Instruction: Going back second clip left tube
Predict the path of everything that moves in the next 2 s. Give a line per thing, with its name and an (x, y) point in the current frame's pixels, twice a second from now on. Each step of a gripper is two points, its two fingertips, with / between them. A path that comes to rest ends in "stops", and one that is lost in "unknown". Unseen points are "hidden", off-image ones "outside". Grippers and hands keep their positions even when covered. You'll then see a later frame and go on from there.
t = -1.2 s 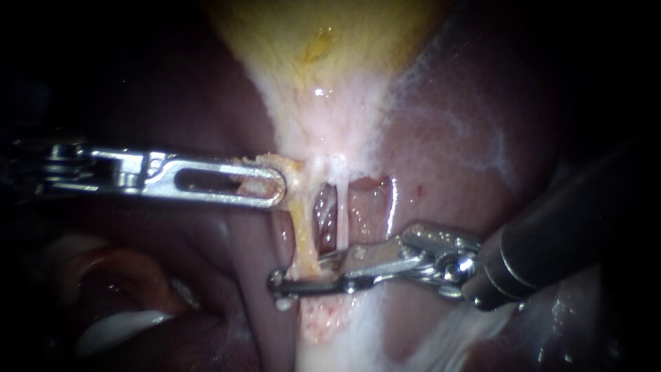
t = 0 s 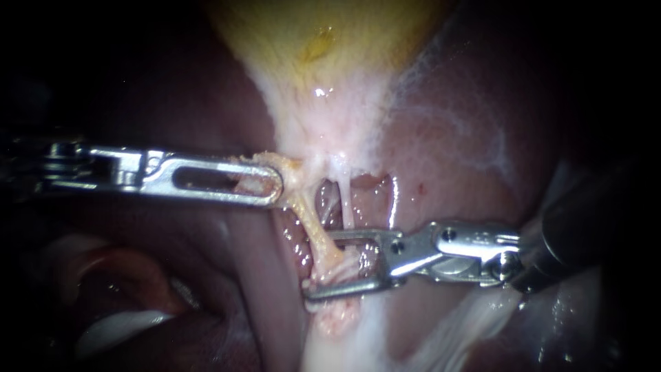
yellowish tube: (317, 230) (310, 228) (303, 226) stops
white surgical clip: (332, 271) (328, 267) (324, 263) (306, 272) (306, 272)
white surgical clip: (332, 286) (328, 283) (325, 280) (307, 286) (307, 286)
right gripper: (313, 238)/(308, 295) (325, 219)/(321, 275) (338, 199)/(334, 256) (366, 185)/(368, 246) (417, 163)/(418, 226)

